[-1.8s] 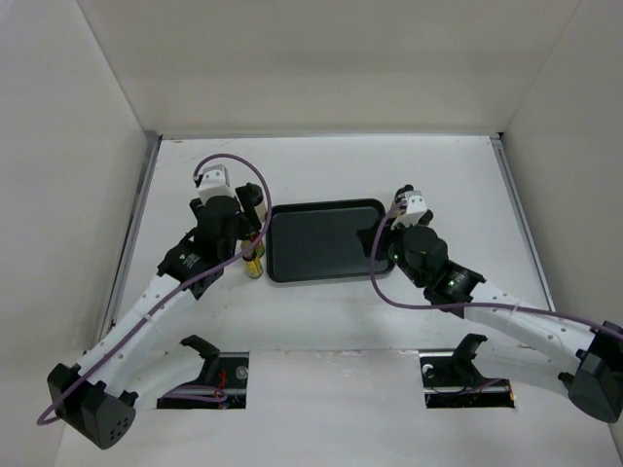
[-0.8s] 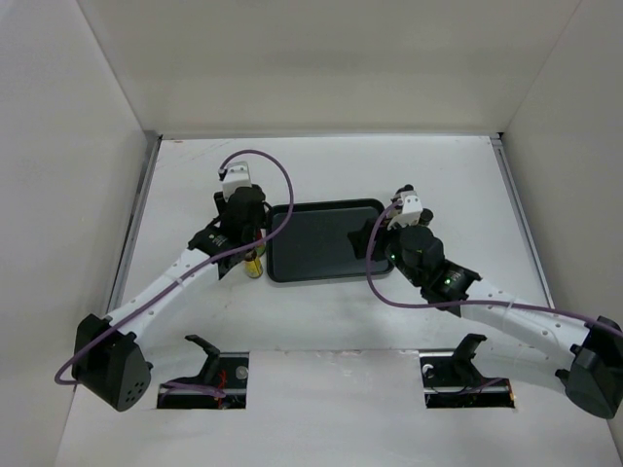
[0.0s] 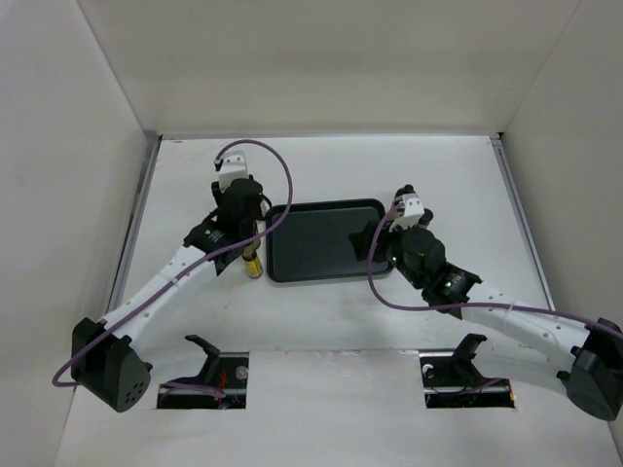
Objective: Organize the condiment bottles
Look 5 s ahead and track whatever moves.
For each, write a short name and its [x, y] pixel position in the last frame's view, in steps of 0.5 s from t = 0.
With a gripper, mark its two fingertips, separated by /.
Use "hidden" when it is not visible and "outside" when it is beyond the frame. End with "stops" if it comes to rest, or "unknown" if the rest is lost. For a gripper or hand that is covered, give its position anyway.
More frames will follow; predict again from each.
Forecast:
red sauce bottle with green label: [252, 225] [291, 205] [314, 203] stops
white bottle with black cap: [253, 201] [253, 201] [253, 201] [253, 201] hidden hidden hidden [282, 199] [287, 215] stops
robot's left gripper: [235, 200]/[247, 198] [290, 176]/[302, 175] [310, 176]/[322, 176] [291, 173]/[323, 172] [237, 188]/[266, 180] [239, 197]/[265, 190] [240, 198]/[261, 192] [262, 189]/[284, 185] [274, 207]/[298, 205] [258, 196]/[287, 190] [227, 236]/[255, 229]
robot's right gripper: [350, 234]/[372, 230] [361, 229]/[381, 226] [365, 230]/[386, 229] [364, 230]/[387, 229] [360, 232]/[388, 230] stops

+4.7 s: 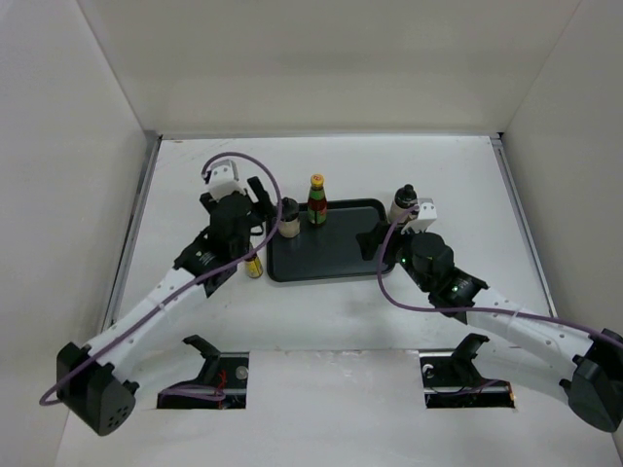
small yellow-label bottle: [251, 260] [251, 260] [257, 256] [279, 235] [284, 243] stops
white bottle with black cap: [402, 205] [402, 205] [402, 205] [402, 205] [402, 205] [402, 205] [398, 204] [374, 195] [349, 213] stops
robot's left gripper: [238, 202]/[266, 194] [234, 244]/[259, 239] [245, 244]/[256, 242] [268, 218]/[279, 217] [276, 225]/[290, 225] [267, 219]/[298, 218] [262, 214]/[295, 210] [241, 214]/[276, 204] [230, 222]/[261, 208] [232, 222]/[262, 208] [237, 219]/[260, 209]
robot's right gripper: [358, 234]/[386, 232] [357, 235]/[386, 232] [357, 236]/[384, 234] [361, 233]/[383, 231] [388, 186]/[418, 193] [394, 197]/[425, 201] [393, 198]/[414, 200] [380, 182]/[403, 183] [342, 207]/[363, 205] [338, 194]/[370, 191] [401, 205]/[433, 212]

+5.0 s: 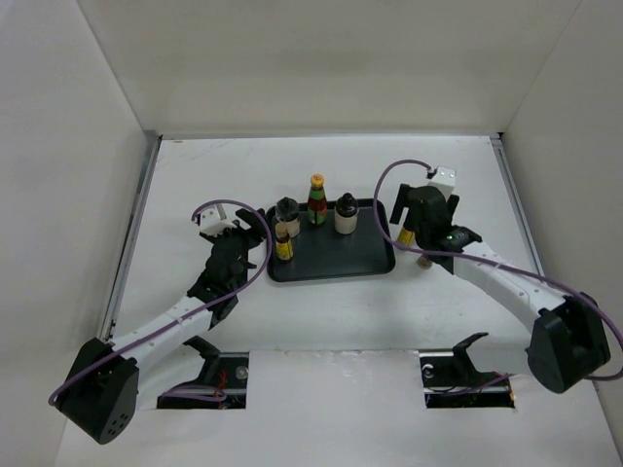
small yellow-label bottle: [408, 232] [407, 230] [387, 228] [322, 243] [312, 242] stops
small spice jar with black lid: hidden hidden hidden [422, 224] [422, 224] [422, 224] [422, 224] [403, 222] [376, 219] stops
robot's left gripper: [237, 219]/[260, 209] [237, 218]/[261, 209] [232, 221]/[262, 207] [222, 224]/[251, 208] [222, 224]/[250, 208] [222, 225]/[250, 208] [223, 226]/[251, 209] stops
robot's right gripper: [400, 207]/[432, 214] [406, 215]/[417, 217] [388, 211]/[400, 212] [313, 227]/[324, 224] [297, 233]/[325, 224] [400, 188]/[433, 197] [415, 212]/[432, 216] [402, 197]/[417, 200] [370, 210]/[388, 211] [393, 200]/[426, 208] [422, 240]/[450, 250]

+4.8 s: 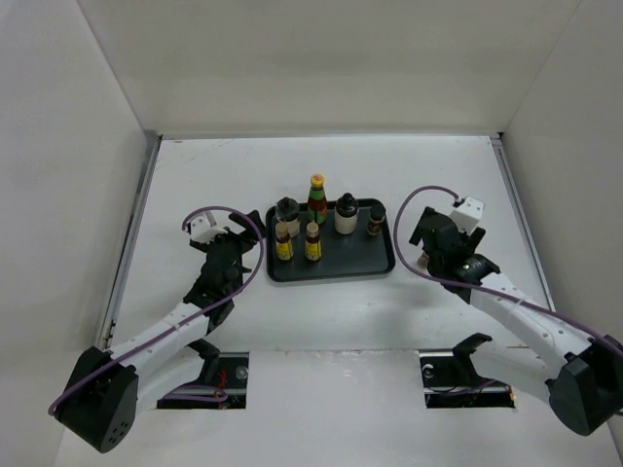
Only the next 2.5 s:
small spice jar with black lid: [429, 254] [427, 253] [390, 235] [356, 248] stops
robot's left gripper: [226, 226]/[255, 210] [227, 226]/[256, 211] [226, 226]/[255, 210] [225, 228]/[254, 212] [220, 234]/[250, 217] [216, 248]/[244, 228]
robot's right gripper: [424, 229]/[456, 241] [425, 240]/[440, 246] [384, 223]/[400, 225] [347, 240]/[364, 238] [355, 222]/[388, 222] [428, 212]/[455, 230]

